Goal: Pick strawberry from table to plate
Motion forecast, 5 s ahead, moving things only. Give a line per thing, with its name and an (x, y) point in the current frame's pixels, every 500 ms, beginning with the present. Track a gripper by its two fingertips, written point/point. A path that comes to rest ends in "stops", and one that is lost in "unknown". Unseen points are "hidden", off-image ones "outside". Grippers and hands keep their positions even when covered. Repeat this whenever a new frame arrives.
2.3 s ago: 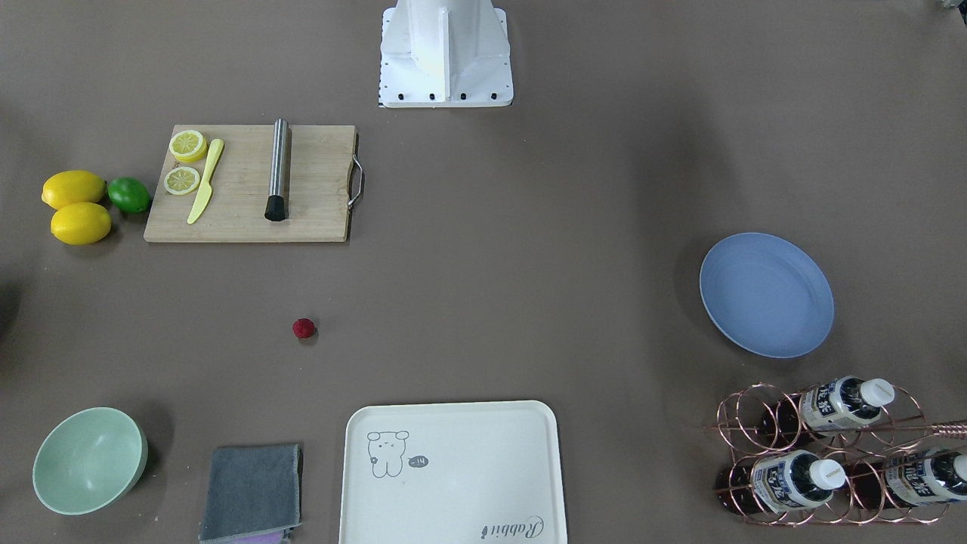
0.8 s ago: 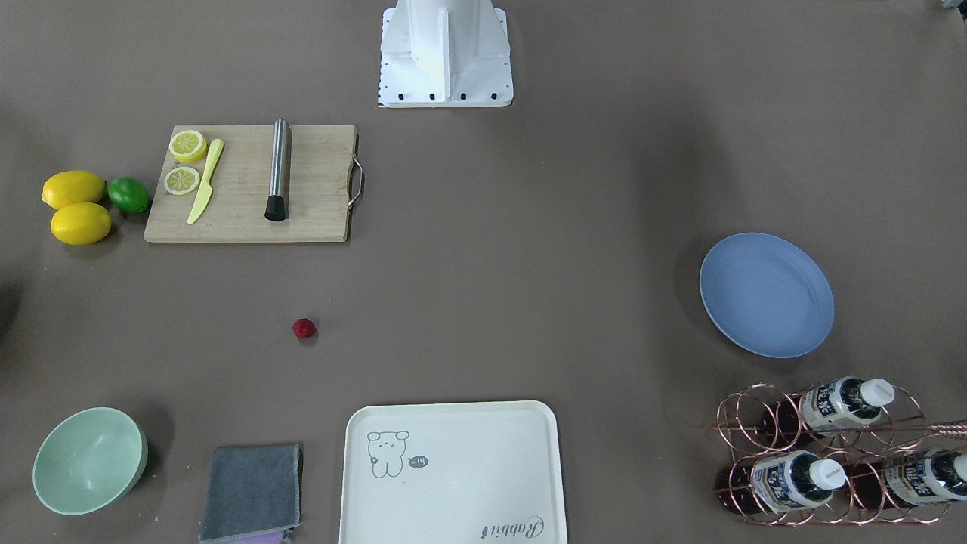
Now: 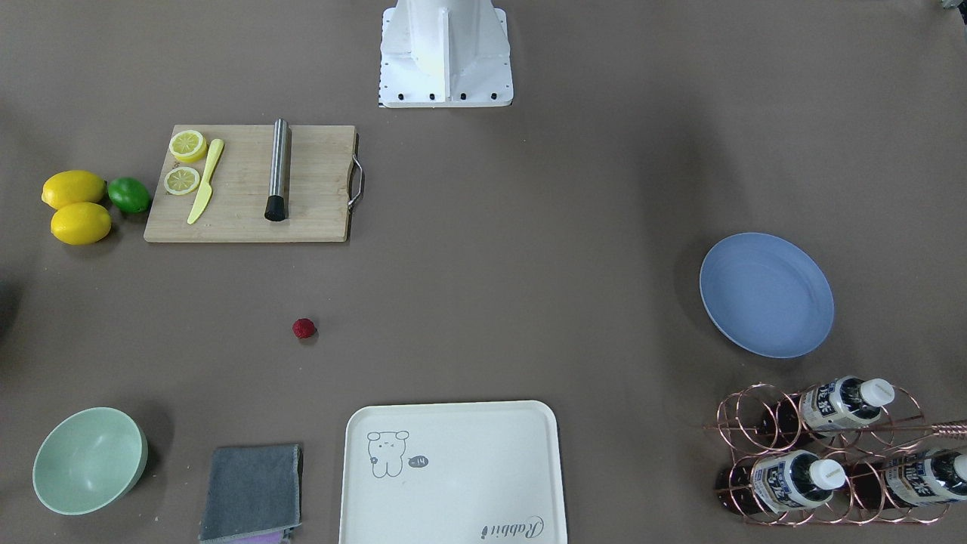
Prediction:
robot's left gripper: outside outside outside outside outside outside/(951, 227) (910, 282)/(859, 272) (866, 300)/(817, 290) (859, 299)/(814, 290) (856, 301)/(819, 293) (847, 301)/(817, 295)
robot's right gripper: outside outside outside outside outside outside outside outside outside (5, 237)/outside (17, 242)/outside

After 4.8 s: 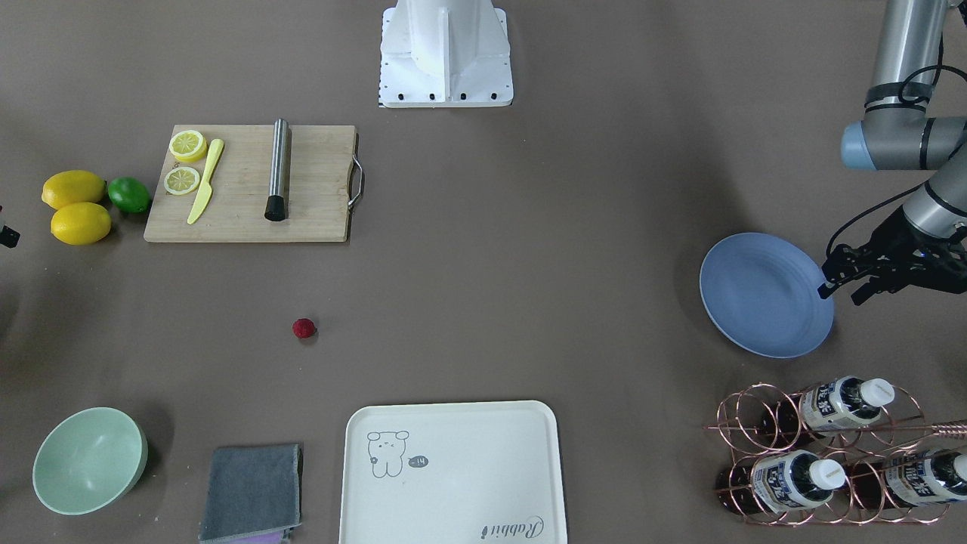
blue plate: (766, 295) (766, 295) (757, 292) (711, 293) (657, 290) (565, 264) (473, 238) (427, 228) (435, 238) (443, 244) (450, 243)
robot's left gripper: (853, 301)/(821, 295) (839, 301)/(811, 295) (820, 298)/(818, 298) (780, 298)/(778, 298) (724, 286)/(723, 286) (603, 258)/(601, 258) (500, 208)/(498, 208) (496, 218)/(494, 218) (502, 226)/(501, 226) (506, 226)/(501, 227) (524, 224)/(485, 228)
robot's right gripper: (15, 240)/outside (17, 243)/outside (18, 242)/outside (47, 248)/outside (137, 272)/(80, 281) (235, 272)/(178, 282) (267, 256)/(212, 266) (287, 257)/(232, 264) (313, 254)/(257, 259) (315, 259)/(260, 263) (318, 274)/(262, 276)

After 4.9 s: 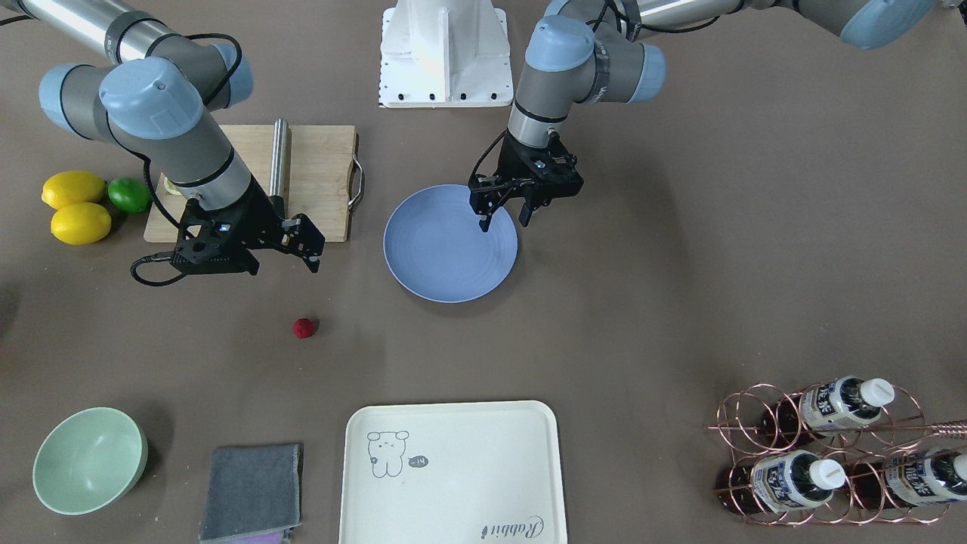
red strawberry: (304, 328) (304, 328) (304, 328) (304, 328) (304, 328) (304, 328) (337, 305) (383, 271) (412, 250) (441, 228) (448, 234)
robot's left gripper: (519, 225)/(488, 228) (535, 229)/(489, 234) (540, 234)/(493, 239) (543, 237)/(496, 242) (545, 238)/(497, 244) (552, 242)/(504, 247) (621, 253)/(571, 256) (743, 268)/(688, 271) (873, 277)/(814, 284) (922, 276)/(863, 283) (951, 277)/(891, 283)
robot's right gripper: (315, 269)/(259, 271) (332, 308)/(275, 309) (329, 322)/(272, 326) (321, 327)/(283, 330) (315, 332)/(287, 334) (310, 337)/(290, 339) (337, 315)/(316, 318) (414, 267)/(393, 271) (463, 233)/(443, 238) (466, 223)/(447, 227) (453, 248)/(435, 252)

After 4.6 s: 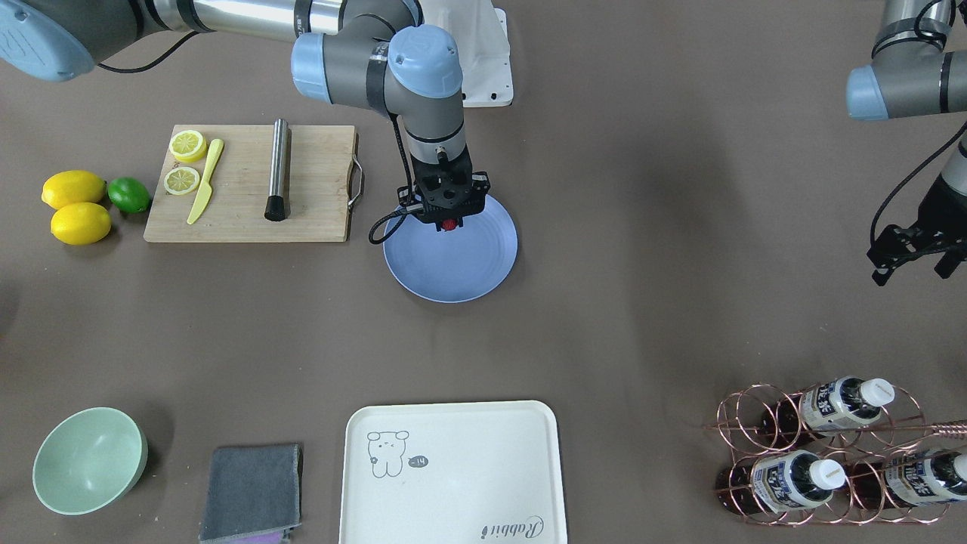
red strawberry: (449, 222) (447, 238) (444, 253) (427, 262) (413, 269) stops
robot's left gripper: (937, 276)/(878, 282) (951, 277)/(891, 283) (952, 279)/(891, 284) (951, 279)/(891, 285) (949, 280)/(889, 285) (948, 280)/(888, 285) (945, 284)/(885, 288) (944, 284)/(884, 288) outside/(960, 263) outside outside
robot's right gripper: (459, 226)/(441, 229) (454, 257)/(436, 260) (457, 256)/(439, 260) (465, 242)/(424, 250) (470, 240)/(418, 250) (464, 235)/(411, 244) (384, 258)/(324, 262) (135, 290)/(57, 301) outside outside outside

